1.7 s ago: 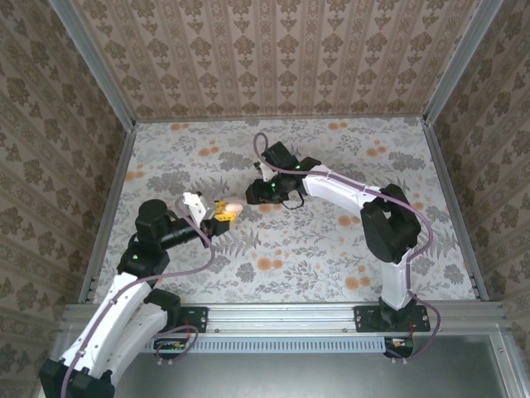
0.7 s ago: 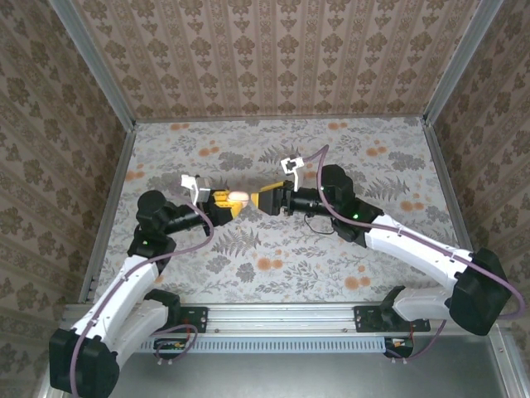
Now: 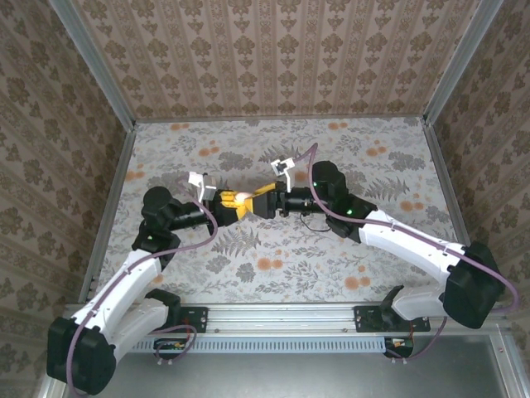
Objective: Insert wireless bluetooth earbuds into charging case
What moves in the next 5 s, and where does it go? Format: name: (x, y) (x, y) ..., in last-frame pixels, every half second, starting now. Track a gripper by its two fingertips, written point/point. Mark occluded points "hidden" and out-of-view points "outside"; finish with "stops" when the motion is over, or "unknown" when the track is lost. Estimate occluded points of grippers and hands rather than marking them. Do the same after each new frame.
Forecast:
pink charging case: (243, 198) (244, 196) (243, 195) (234, 197) (225, 202) (221, 208) (221, 209) (222, 210) (234, 209) (246, 205) (250, 200)
pink wireless earbud: (239, 232) (239, 232) (239, 232) (239, 232) (239, 232) (239, 232) hidden hidden hidden hidden (277, 174)
robot's left gripper: (247, 200)/(248, 204) (248, 200)/(249, 204) (245, 200)/(246, 203) (236, 202)/(237, 206) (223, 207)/(225, 211) (222, 211)/(224, 215) (222, 212)/(224, 217) (223, 213)/(225, 218) (234, 213)/(236, 218) (249, 206)/(250, 212) (251, 200)/(253, 205)
robot's right gripper: (246, 201)/(254, 193) (250, 186)/(259, 181) (252, 187)/(261, 184) (256, 189)/(266, 187) (248, 212)/(259, 212) (227, 229)/(238, 227) (230, 230)/(241, 227) (235, 229)/(241, 227) (267, 228)/(270, 228) (285, 193)/(287, 193) (283, 174)/(284, 174)

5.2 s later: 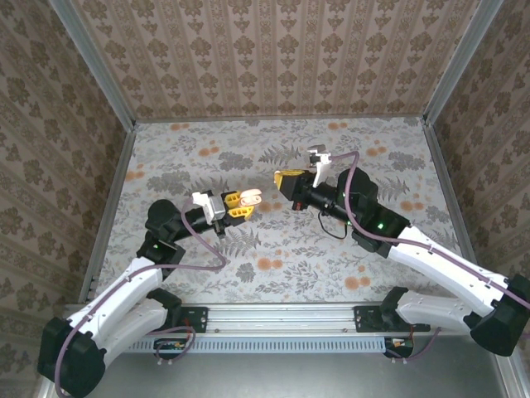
pink charging case: (250, 198) (249, 191) (248, 186) (247, 183) (246, 181) (247, 180) (248, 182) (248, 182) (250, 182) stops
pink wireless earbud: (277, 174) (268, 176) (261, 176) (255, 176) (254, 175) (255, 175) (255, 178) (253, 181) (255, 182) stops
robot's left gripper: (251, 199)/(253, 204) (249, 192)/(252, 197) (250, 187)/(252, 192) (249, 186)/(252, 191) (249, 184)/(251, 189) (249, 184)/(252, 189) (249, 185)/(252, 190) (249, 185)/(251, 189) (249, 183)/(252, 187) (253, 185)/(255, 189) (254, 185)/(256, 189)
robot's right gripper: (277, 174)/(278, 174) (269, 177)/(270, 176) (257, 179)/(258, 178) (256, 178)/(256, 178) (257, 174)/(258, 174) (258, 176)/(258, 176) (257, 181)/(258, 180) (252, 187)/(260, 179) (261, 179)/(272, 171) (266, 179)/(270, 177) (263, 182)/(267, 181)

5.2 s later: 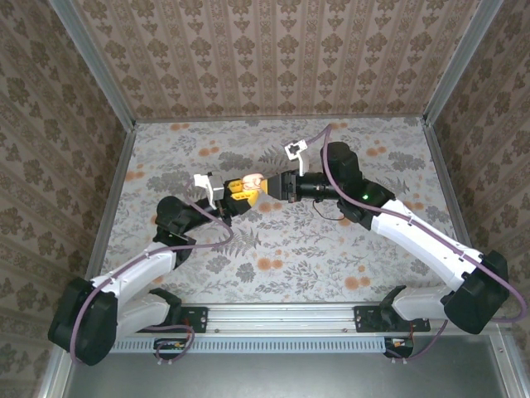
pink charging case: (253, 182) (254, 183) (254, 184) (255, 186) (255, 187) (257, 191) (259, 195) stops
pink wireless earbud: (258, 184) (258, 185) (258, 186) (258, 187) (258, 189) hidden hidden hidden (261, 201) stops
robot's left gripper: (255, 185)/(257, 190) (256, 186)/(257, 190) (256, 187)/(258, 191) (257, 188)/(259, 193) (258, 191)/(260, 196) (261, 196)/(263, 200) stops
robot's right gripper: (261, 184)/(265, 182) (262, 185)/(267, 183) (262, 182)/(270, 180) (256, 185)/(266, 184) (257, 186)/(262, 185) (258, 191)/(266, 189) (259, 196)/(269, 194) (260, 197)/(270, 195) (263, 199)/(268, 198) (265, 198)/(267, 197) (267, 190)/(268, 190)

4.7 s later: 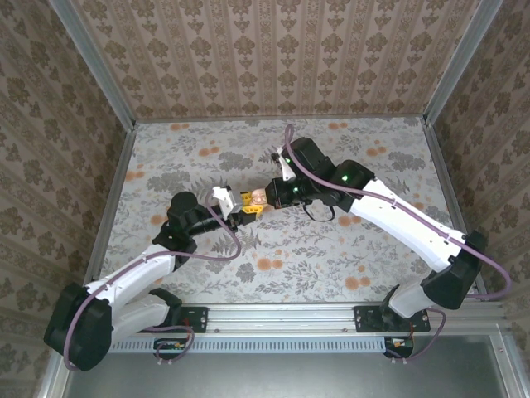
robot's right gripper: (267, 195)/(269, 195) (265, 192)/(266, 191) (259, 193)/(261, 193) (255, 196)/(257, 195) (254, 198)/(256, 197) (258, 194)/(259, 194) (257, 195)/(259, 194) (255, 195)/(256, 194) (256, 197)/(257, 196) (255, 197)/(260, 193) (262, 194)/(270, 190)

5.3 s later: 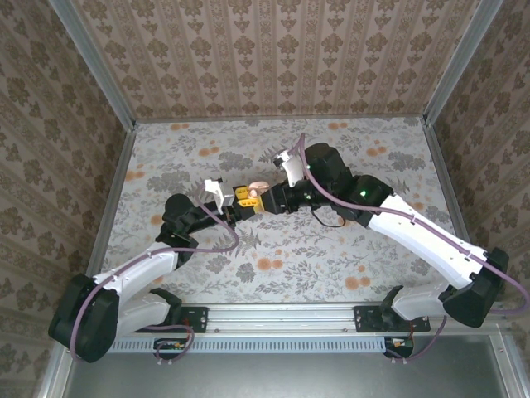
pink charging case: (258, 190) (258, 190) (258, 190) (258, 190) (258, 191) (257, 191) (251, 187) (240, 187) stops
pink wireless earbud: hidden hidden hidden hidden hidden (260, 193) (255, 189) (245, 190) stops
robot's left gripper: (260, 193)/(262, 198) (260, 193)/(262, 198) (260, 194)/(262, 198) (260, 194)/(262, 198) (260, 194)/(262, 199) (260, 195)/(262, 199) (248, 187)/(250, 191) (242, 191)/(244, 195) stops
robot's right gripper: (259, 198)/(267, 193) (254, 195)/(261, 190) (253, 195)/(259, 191) (255, 194)/(261, 190) (257, 195)/(263, 191) (262, 192)/(269, 189) (276, 178)/(283, 175) (281, 172)/(290, 173) (272, 166)/(284, 167) (270, 170)/(282, 170) (273, 172)/(280, 171)

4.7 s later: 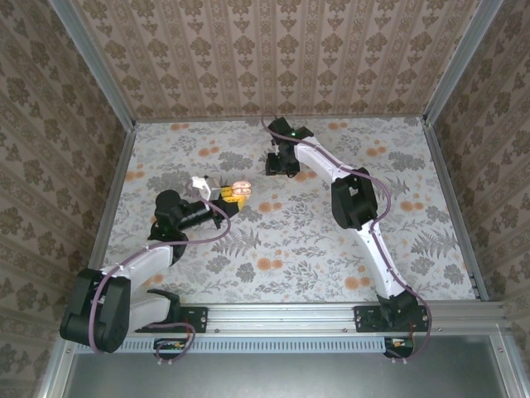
pink charging case: (242, 189) (240, 188) (238, 187) (244, 193) (250, 197) (252, 200) (256, 197) (263, 190) (268, 184) stops
pink wireless earbud: (246, 192) (244, 190) (242, 190) (249, 196) (254, 200) (256, 202) (261, 199) (267, 192) (272, 187) stops
pink wireless earbud: (308, 220) (308, 220) (308, 220) (308, 220) (308, 220) (308, 219) hidden hidden hidden (283, 171) (279, 172)
robot's left gripper: (242, 192)/(244, 196) (240, 191)/(242, 194) (238, 191)/(241, 195) (245, 196)/(247, 200) (250, 200)/(252, 204) (253, 203)/(255, 207) (253, 204)/(255, 208) (259, 195)/(261, 200) (269, 186)/(271, 191) stops
robot's right gripper: (271, 172)/(282, 172) (273, 173)/(279, 173) (276, 178)/(279, 178) (290, 194)/(294, 194) (297, 217)/(306, 218) (297, 213)/(306, 214) (301, 216)/(304, 216) (300, 189)/(302, 189) (294, 174)/(295, 174) (286, 168)/(287, 168) (280, 173)/(281, 173)

